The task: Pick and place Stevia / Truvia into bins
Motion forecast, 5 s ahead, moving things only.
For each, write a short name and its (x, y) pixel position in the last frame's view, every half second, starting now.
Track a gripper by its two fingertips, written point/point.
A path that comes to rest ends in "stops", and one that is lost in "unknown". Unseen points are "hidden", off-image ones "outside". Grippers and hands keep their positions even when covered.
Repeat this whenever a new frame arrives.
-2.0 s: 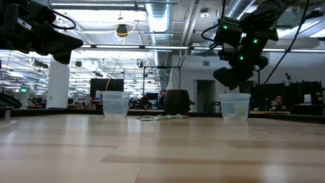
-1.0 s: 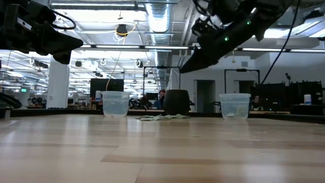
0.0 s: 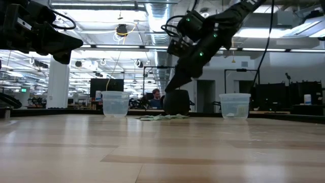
pale green sweetener packet: (164, 117) (164, 117) (164, 117) (164, 117) (164, 117) (164, 117) (164, 117) (171, 111) (187, 83) (211, 80) (236, 85)
robot's right gripper: (166, 90)/(166, 90) (166, 100)/(164, 99) (164, 102)/(162, 101) (166, 103)/(165, 103) (165, 112)/(163, 110) (163, 118)/(162, 116) (163, 120)/(163, 119) (169, 118)/(169, 118) (184, 82)/(184, 82) (214, 71)/(214, 71) (234, 87)/(234, 87)

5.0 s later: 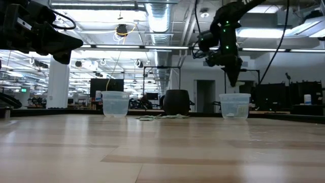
pale green sweetener packet: (236, 85) (234, 112) stops
robot's right gripper: (234, 87)/(234, 87) (235, 92)/(235, 92) (220, 87)/(221, 87) (194, 74)/(195, 75) (188, 95)/(189, 95) (189, 110)/(189, 108) (189, 111)/(188, 109) (189, 111)/(187, 107) (186, 110)/(185, 106) (190, 115)/(188, 112) (189, 115)/(188, 112)

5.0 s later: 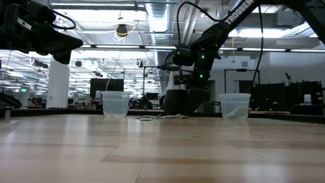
robot's right gripper: (189, 115)/(188, 112) (187, 114)/(185, 112) (186, 114)/(185, 112) (188, 118)/(186, 115) (187, 118)/(186, 115) (187, 117)/(186, 115) (187, 117)/(186, 115) (188, 118)/(187, 116) (188, 118)/(187, 115) (189, 107)/(188, 105) (171, 71)/(174, 73)

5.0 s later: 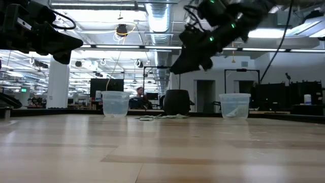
robot's right gripper: (171, 71)/(174, 73) (181, 98)/(186, 99) (180, 102)/(185, 103) (180, 107)/(186, 108) (171, 113)/(178, 114) (173, 110)/(180, 111) (174, 110)/(181, 111) (173, 109)/(181, 109) (171, 105)/(179, 106) (172, 105)/(180, 106) (173, 108)/(181, 109)

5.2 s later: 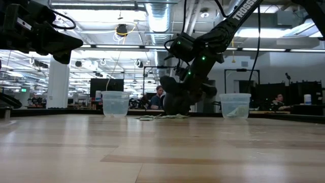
robot's right gripper: (173, 108)/(182, 109) (172, 119)/(183, 119) (170, 123)/(181, 122) (174, 124)/(181, 124) (178, 125)/(179, 125) (177, 124)/(179, 124) (171, 120)/(177, 120) (169, 114)/(177, 114) (173, 115)/(183, 114) (175, 118)/(184, 117) (178, 118)/(183, 118)

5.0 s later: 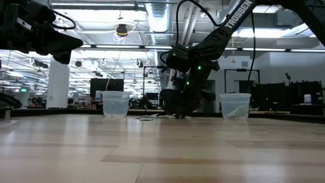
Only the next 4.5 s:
pale green sweetener packet: (182, 116) (181, 116) (180, 115) (179, 109) (177, 101) (186, 99) (216, 79) (227, 79) (233, 96) (237, 110)
robot's right gripper: (178, 118)/(183, 118) (179, 118)/(180, 118) (179, 117)/(180, 117) (178, 111)/(178, 111) (177, 100)/(177, 100) (185, 101)/(185, 101) (215, 75)/(215, 75) (230, 74)/(230, 74) (233, 79)/(233, 79) (231, 77)/(234, 75)

